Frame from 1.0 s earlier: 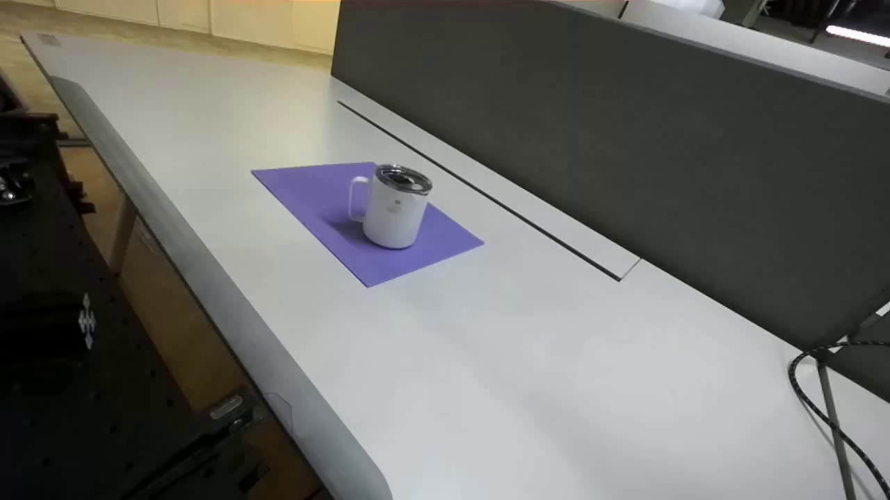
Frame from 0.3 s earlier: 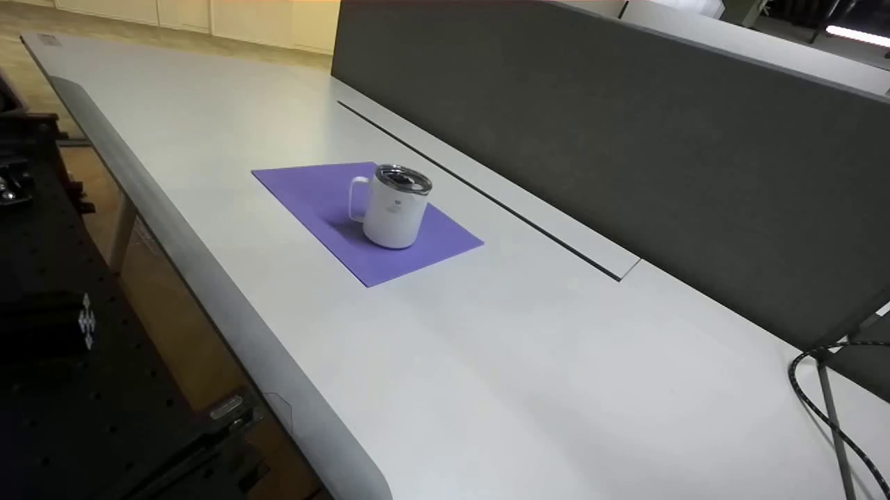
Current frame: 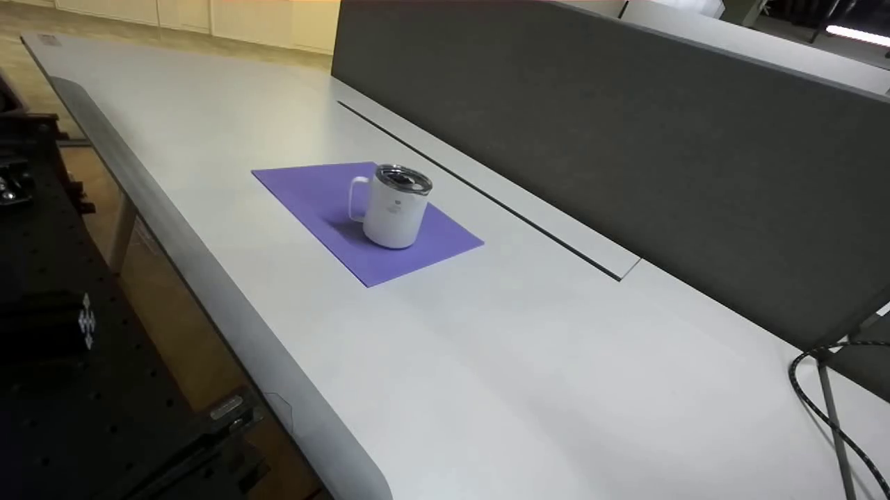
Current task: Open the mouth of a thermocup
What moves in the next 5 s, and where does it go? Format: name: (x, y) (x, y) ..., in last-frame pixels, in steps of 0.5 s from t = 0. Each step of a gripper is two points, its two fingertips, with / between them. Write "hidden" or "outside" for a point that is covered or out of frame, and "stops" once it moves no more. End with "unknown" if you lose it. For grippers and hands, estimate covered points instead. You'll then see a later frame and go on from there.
black robot gripper: outside (450, 7)/(511, 3) (460, 44)/(521, 49) (460, 65)/(510, 70) (454, 104)/(484, 111) (441, 136)/(457, 141) (426, 164)/(432, 165) (412, 172)/(418, 174) (409, 179)/(413, 181) stops

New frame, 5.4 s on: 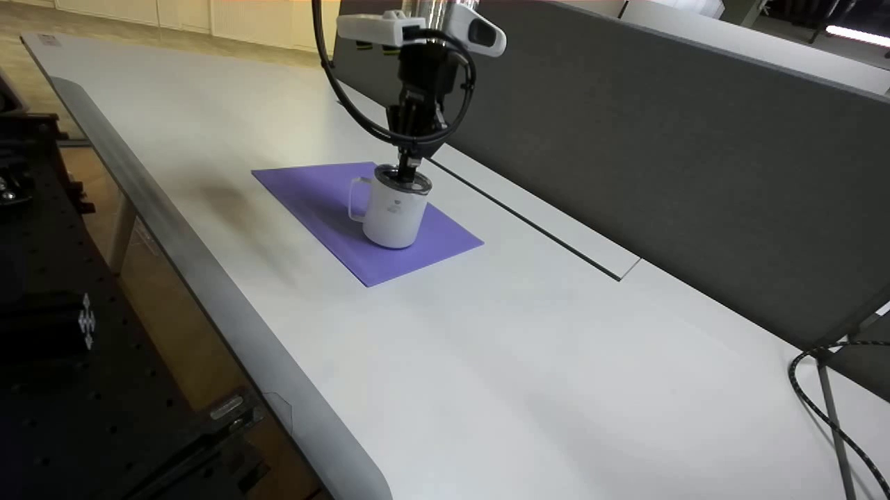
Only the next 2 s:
black robot gripper: (402, 181)/(407, 182) (407, 177)/(411, 178) (415, 141)/(428, 148) (424, 104)/(445, 116) (423, 87)/(457, 105)

